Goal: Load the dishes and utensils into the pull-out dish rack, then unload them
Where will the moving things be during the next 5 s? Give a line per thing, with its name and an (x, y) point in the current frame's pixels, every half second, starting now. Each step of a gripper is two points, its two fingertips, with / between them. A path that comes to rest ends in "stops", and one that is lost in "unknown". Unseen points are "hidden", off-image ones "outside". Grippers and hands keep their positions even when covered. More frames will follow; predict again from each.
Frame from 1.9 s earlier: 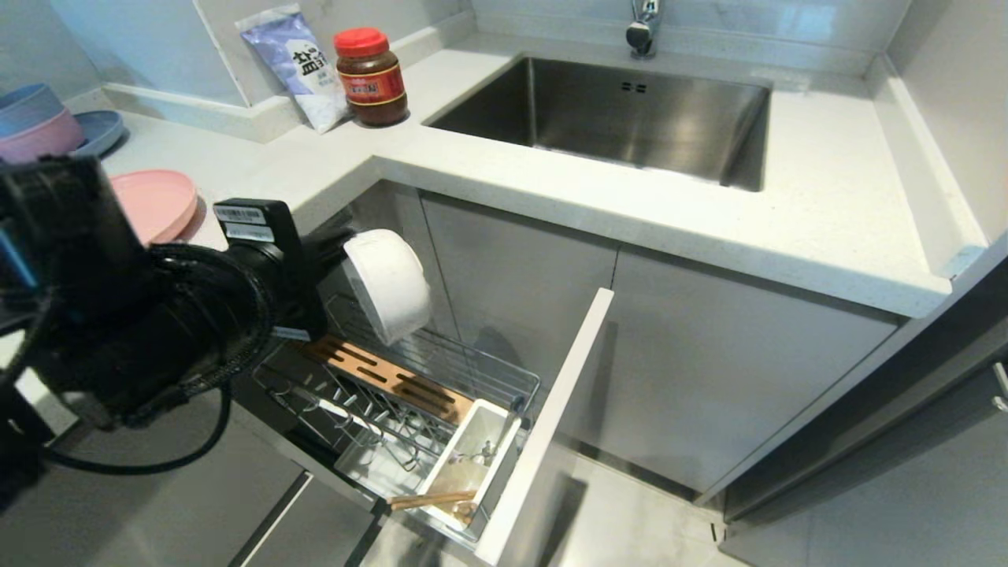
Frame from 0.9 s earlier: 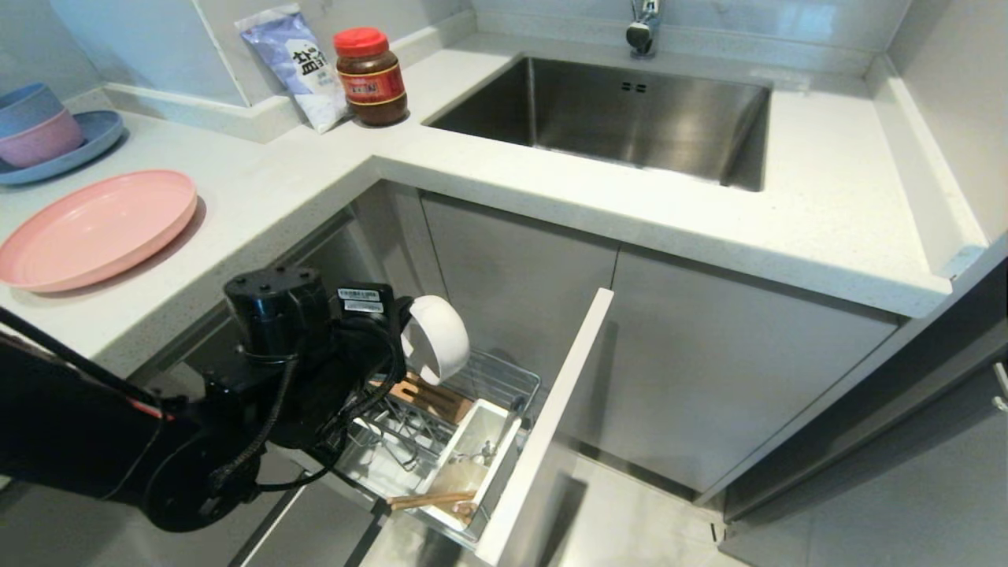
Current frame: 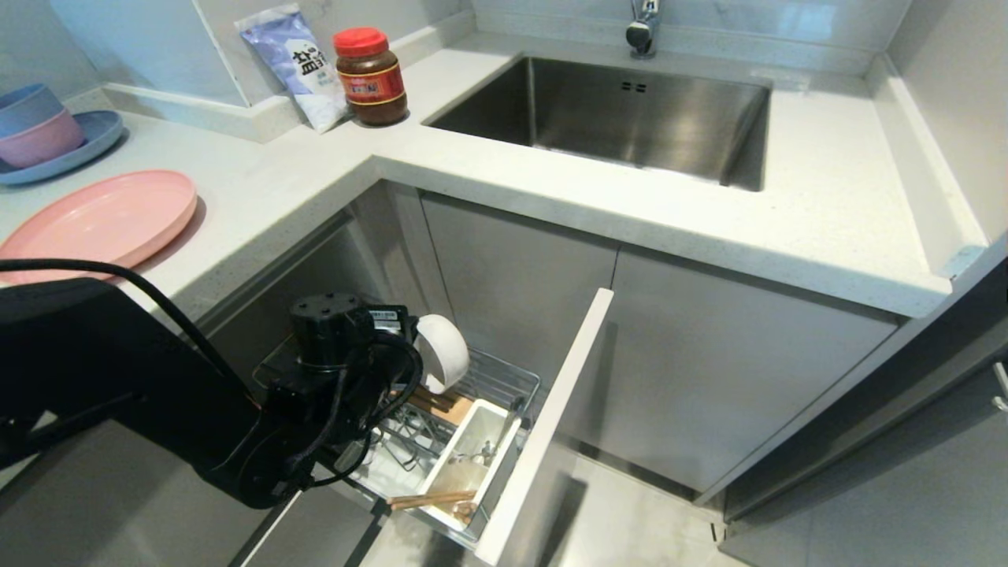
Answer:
robot's left gripper: (418, 321)/(417, 320) (419, 319)/(419, 318) (425, 323)/(425, 322) (426, 316)/(426, 315) (428, 321)/(428, 320) (431, 324)/(431, 323) (434, 336)/(430, 314) (436, 358)/(431, 311) (415, 370)/(416, 305) (388, 363)/(396, 321) (375, 258)/(376, 257)

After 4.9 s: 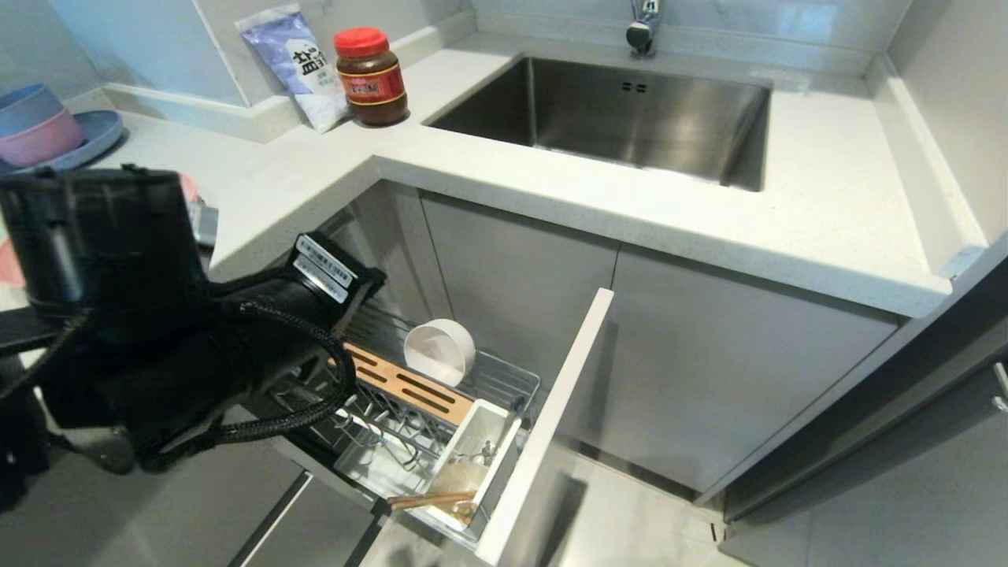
pink plate: (96, 230) (96, 230) (96, 230) (96, 230) (96, 230) (96, 230) (96, 230) (95, 230) (94, 231) (82, 229) (58, 224)
robot's left gripper: (380, 274)/(381, 273) (226, 88)/(228, 88) (96, 88)/(98, 88) (106, 141)/(109, 141) (104, 165)/(178, 153) (121, 186)/(214, 172) (145, 201)/(241, 186) (145, 204)/(242, 190) (166, 202)/(226, 193) (190, 194)/(196, 193) (135, 155)/(140, 154)

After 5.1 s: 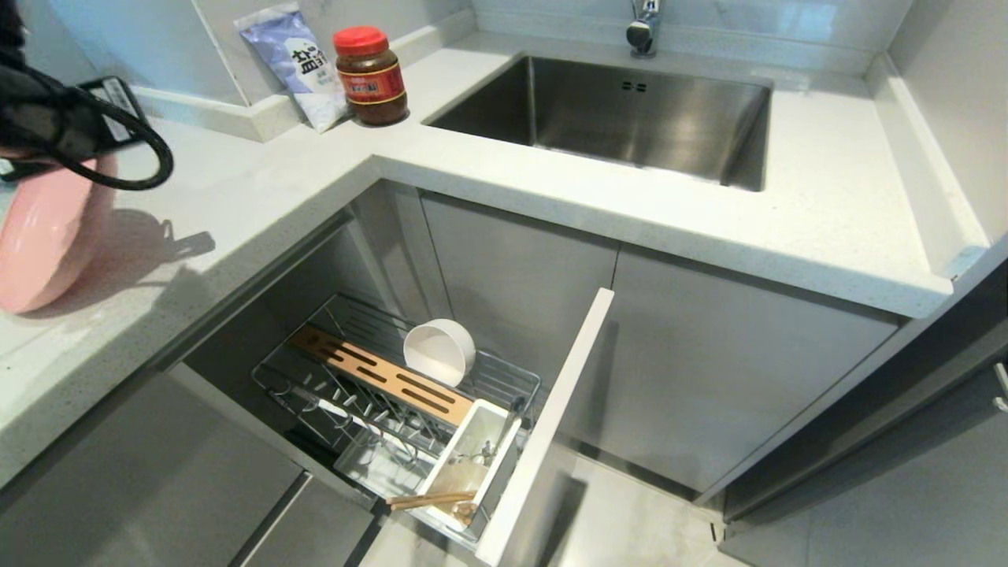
pink plate: (55, 224) (14, 153) (82, 156) (254, 313) (328, 387) (342, 370) (350, 356) (354, 361) (357, 367) (356, 375) (358, 384)
robot's left gripper: (114, 139)/(118, 138) outside outside (244, 185)/(245, 180) (296, 278)/(296, 274) (306, 286)/(306, 283) (312, 291)/(312, 289) (322, 304)/(322, 301) (321, 311)/(321, 309) (318, 321)/(318, 319) (313, 333)/(313, 331)

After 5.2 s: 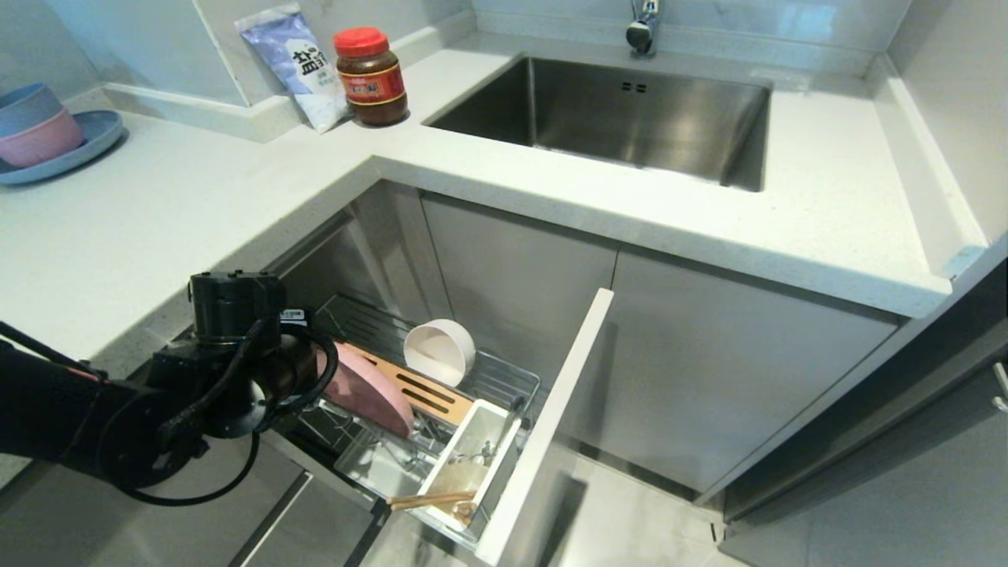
robot's left gripper: (313, 338)/(313, 336) (311, 347)/(311, 344) (309, 368)/(311, 339) (305, 390)/(313, 331) (336, 379)/(341, 319) (239, 292)/(238, 290) outside outside outside outside outside

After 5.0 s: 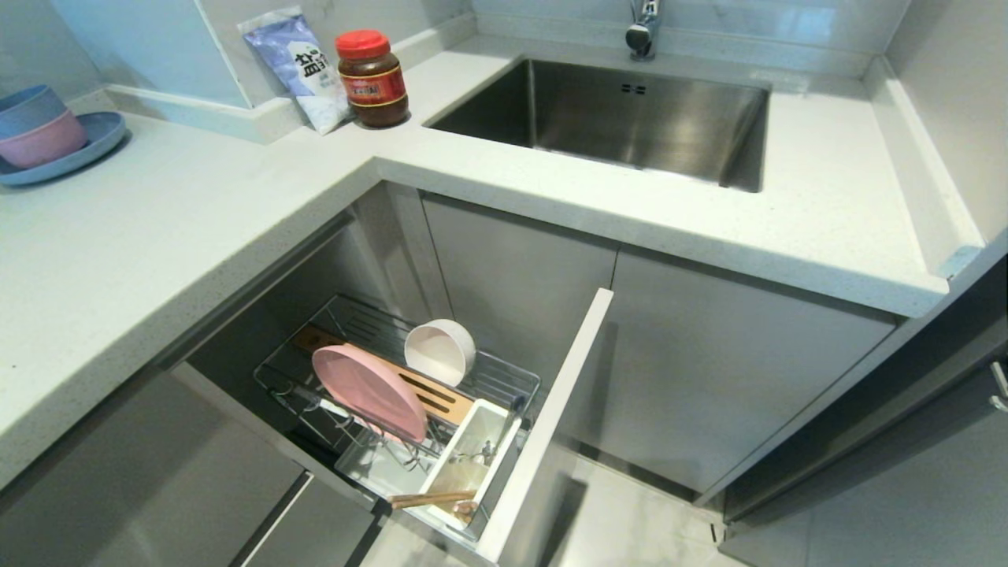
robot's left gripper: outside outside outside outside outside outside outside (141, 149)/(142, 146) (303, 308)/(304, 306) (349, 369)/(391, 336) (345, 396)/(406, 347)

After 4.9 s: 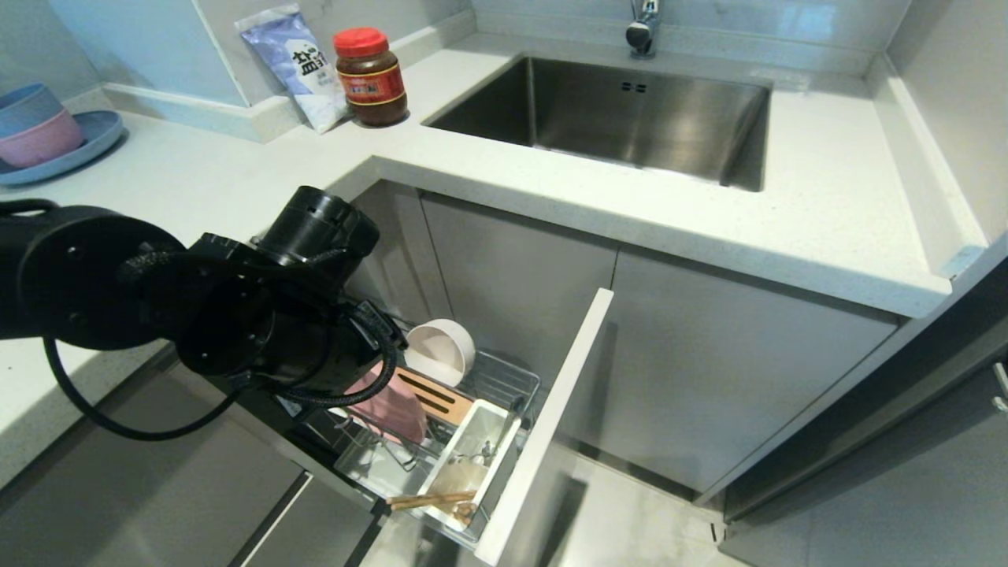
pink plate: (370, 392) (370, 392) (370, 392) (370, 392) (367, 391) (362, 389) (359, 372) (347, 333) (242, 230) (44, 118) hidden
robot's left gripper: (346, 393)/(406, 345) (343, 401)/(405, 349) (350, 403)/(410, 351) (354, 409)/(414, 357) (376, 385)/(391, 373) (378, 380)/(386, 373) (368, 350)/(376, 343) (365, 315)/(374, 305) (246, 195)/(253, 181) outside outside

